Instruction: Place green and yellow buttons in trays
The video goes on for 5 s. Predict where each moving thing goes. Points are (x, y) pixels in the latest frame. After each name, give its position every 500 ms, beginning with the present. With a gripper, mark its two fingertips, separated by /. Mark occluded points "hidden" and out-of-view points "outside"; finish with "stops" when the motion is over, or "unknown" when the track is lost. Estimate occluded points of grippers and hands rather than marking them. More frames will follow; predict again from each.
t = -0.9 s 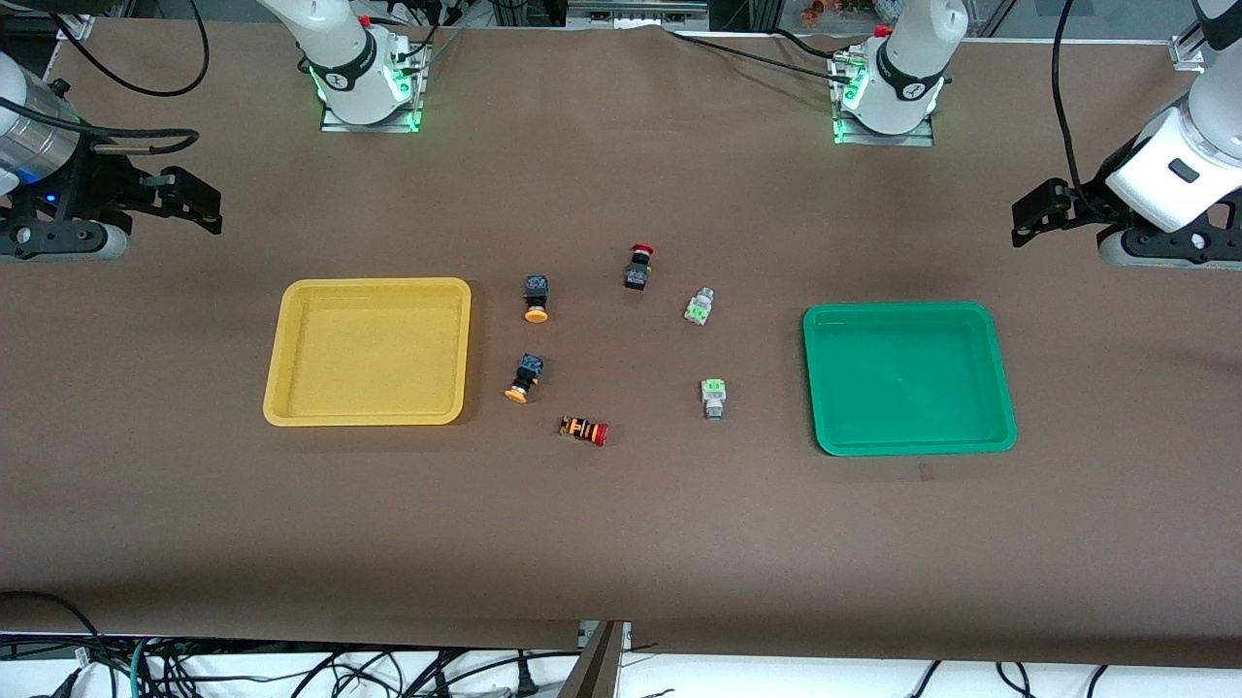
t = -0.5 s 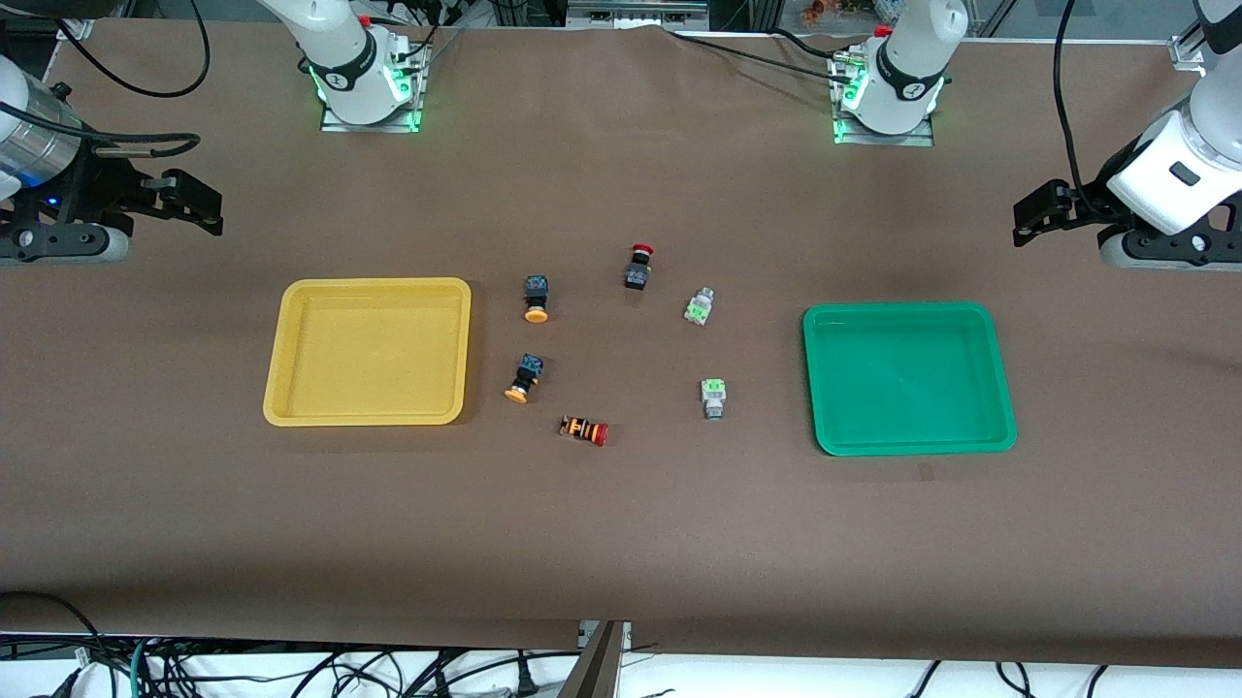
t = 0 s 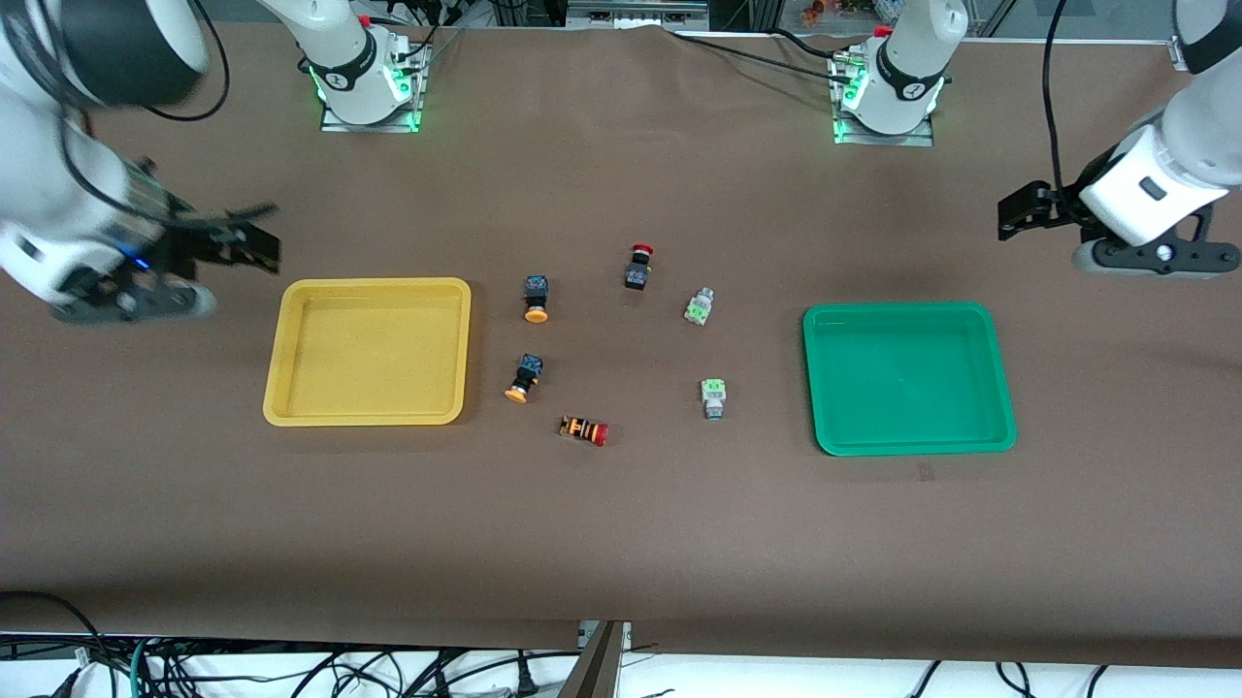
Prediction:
yellow push button: (524, 378) (524, 378) (524, 378) (524, 378) (523, 381) (426, 373) (354, 359) (334, 353) stops
green push button: (714, 397) (714, 397) hidden hidden hidden hidden hidden hidden (858, 363) stops
robot's left gripper: (1003, 233)/(1079, 237) (889, 298)/(959, 310) (749, 396)/(808, 397) (690, 393)/(741, 397) (703, 393)/(725, 394) (762, 382)/(786, 383) (865, 360)/(888, 363) (834, 347)/(881, 355) (721, 307)/(768, 327) (682, 297)/(725, 318) (683, 294)/(713, 309)
robot's right gripper: (193, 269)/(268, 264) (348, 351)/(409, 348) (456, 371)/(508, 383) (496, 370)/(545, 384) (514, 378)/(535, 384) (422, 377)/(447, 379) (325, 364)/(348, 362) (335, 360)/(383, 354) (470, 311)/(522, 313) (502, 299)/(550, 302) (523, 302)/(543, 303)

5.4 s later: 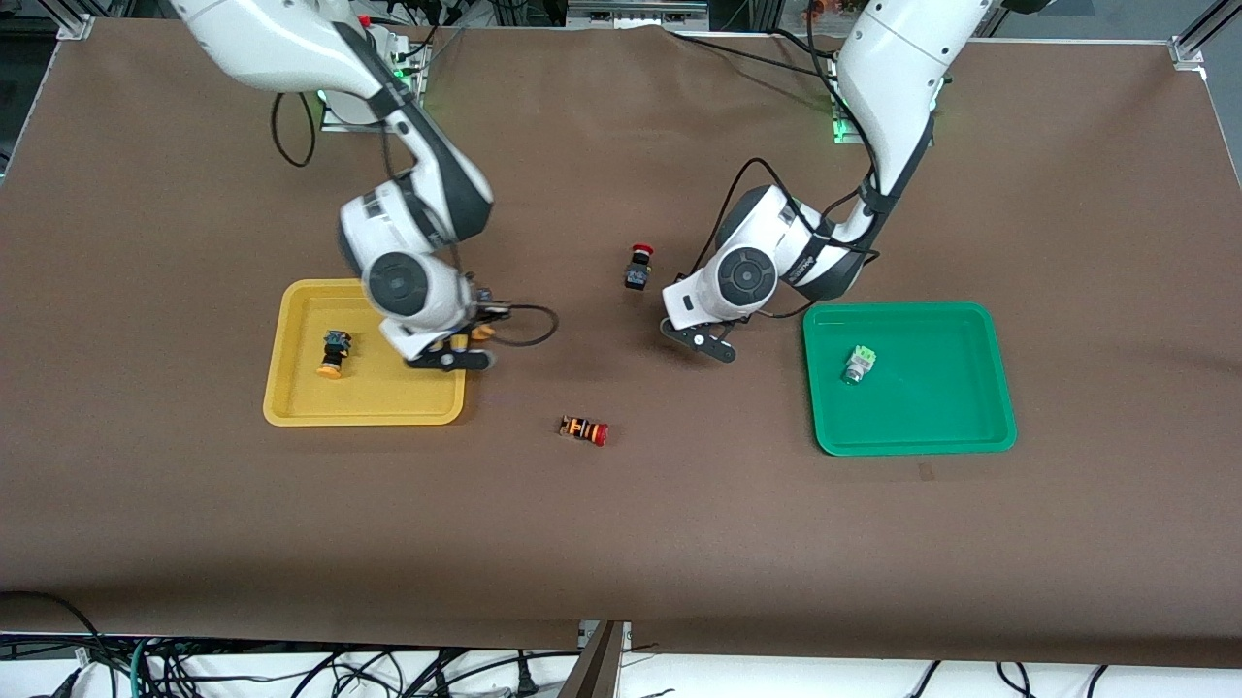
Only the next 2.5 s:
yellow push button: (479, 318) (413, 337) stops
robot's left gripper: (696, 300)/(715, 309) (857, 320)/(879, 330) (922, 364)/(945, 376) (967, 359)/(1034, 386) (1021, 258)/(1103, 274) (1031, 246)/(1112, 255)
robot's right gripper: (464, 317)/(486, 317) (395, 339)/(421, 337) (278, 313)/(345, 311) (172, 233)/(252, 234) (173, 205)/(253, 207) (172, 210)/(252, 213)

